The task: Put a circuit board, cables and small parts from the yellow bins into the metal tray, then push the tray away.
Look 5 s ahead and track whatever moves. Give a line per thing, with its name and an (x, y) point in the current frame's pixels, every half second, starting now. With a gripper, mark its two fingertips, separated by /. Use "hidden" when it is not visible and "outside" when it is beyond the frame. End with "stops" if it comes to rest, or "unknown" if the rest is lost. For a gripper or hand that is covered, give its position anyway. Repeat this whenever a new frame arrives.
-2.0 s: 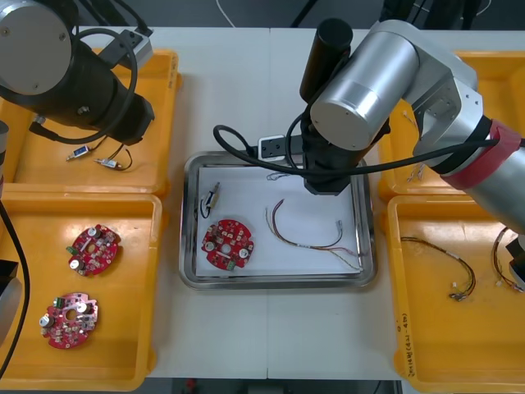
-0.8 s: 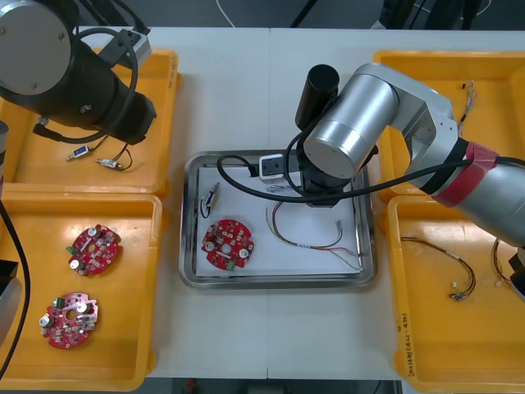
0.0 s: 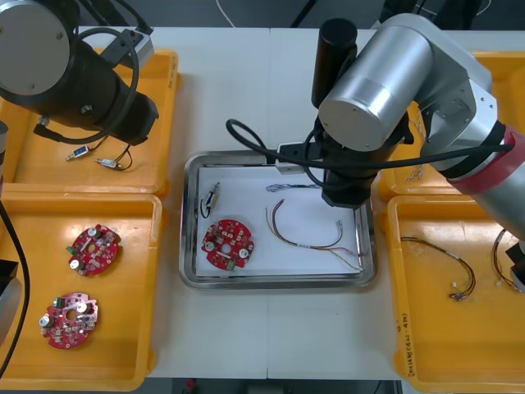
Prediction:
small solenoid with black wire: (135, 140) (146, 154) hidden hidden (231, 197) stops
robot's left gripper: (143, 130)/(135, 127) (157, 140)/(149, 137) (192, 163)/(184, 161) (220, 179)/(212, 176) (234, 187)/(226, 185) (240, 193)/(232, 191) (249, 195)/(226, 189) (237, 185)/(210, 180) (197, 150)/(167, 150) (127, 146)/(97, 142) (65, 167)/(33, 168)
robot's right gripper: (337, 203)/(339, 176) (351, 177)/(364, 150) (403, 171)/(425, 150) (471, 183)/(500, 169) (516, 201)/outside (522, 206)/outside (512, 218)/outside (509, 223)/outside (509, 224)/outside (507, 224)/outside (466, 225)/(494, 219)

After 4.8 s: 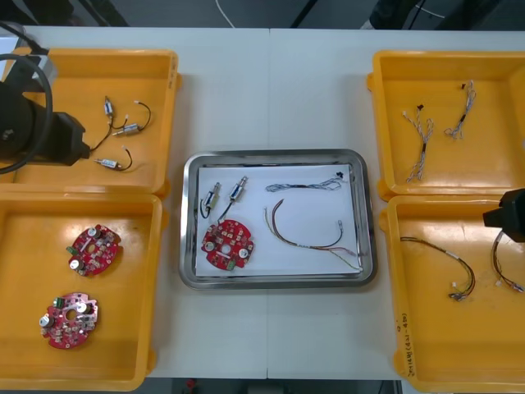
robot's left gripper: (86, 154)/(55, 153) (53, 183)/(21, 186) (41, 204)/(10, 207) (44, 218)/(12, 220) stops
robot's right gripper: (486, 221)/(516, 218) (433, 216)/(458, 206) (364, 225)/(384, 206) (330, 240)/(345, 216) (316, 269)/(322, 239) (289, 290)/(291, 261) (279, 303)/(278, 274) (283, 306)/(281, 277) (277, 300)/(276, 272) (277, 298)/(276, 271) (278, 281)/(277, 272)

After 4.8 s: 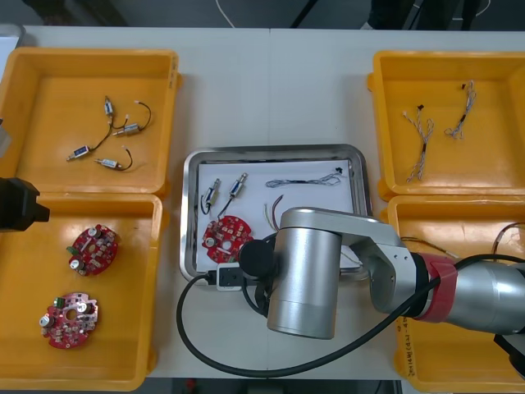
grey twisted cable: (304, 179) (303, 171) (303, 160) (308, 141) (301, 125) (299, 109) (297, 93) (297, 84) (297, 75) (297, 66) (298, 62)
small solenoid with black wire: (234, 192) (233, 185) (234, 173) (240, 153) (235, 136) (235, 120) (234, 104) (234, 95) (234, 85) (235, 77) (235, 71)
metal tray: (277, 213) (276, 205) (276, 191) (281, 170) (276, 153) (274, 135) (272, 118) (273, 108) (273, 98) (273, 89) (275, 84)
robot's right gripper: (277, 283)/(277, 274) (278, 279)/(278, 270) (278, 258)/(277, 250) (281, 233)/(281, 226) (276, 214)/(276, 207) (273, 196)/(273, 190) (275, 177)/(274, 170) (273, 163)/(273, 157) (271, 155)/(271, 149) (270, 143)/(271, 137) (273, 137)/(273, 131)

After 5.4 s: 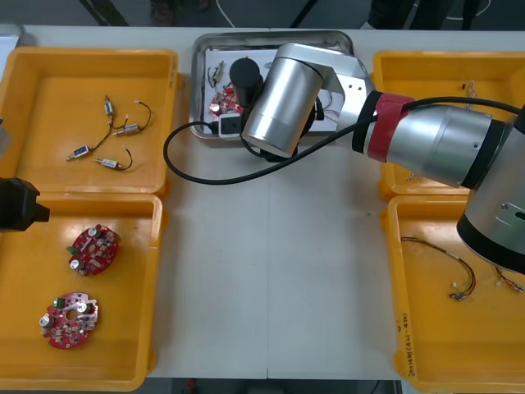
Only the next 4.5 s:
robot's right gripper: (274, 148)/(275, 124) (276, 154)/(276, 128) (286, 167)/(293, 138) (282, 166)/(300, 140) (336, 153)/(361, 135) (419, 158)/(448, 153) (479, 186)/(510, 187) (503, 213)/outside (504, 227)/outside (510, 225)/outside

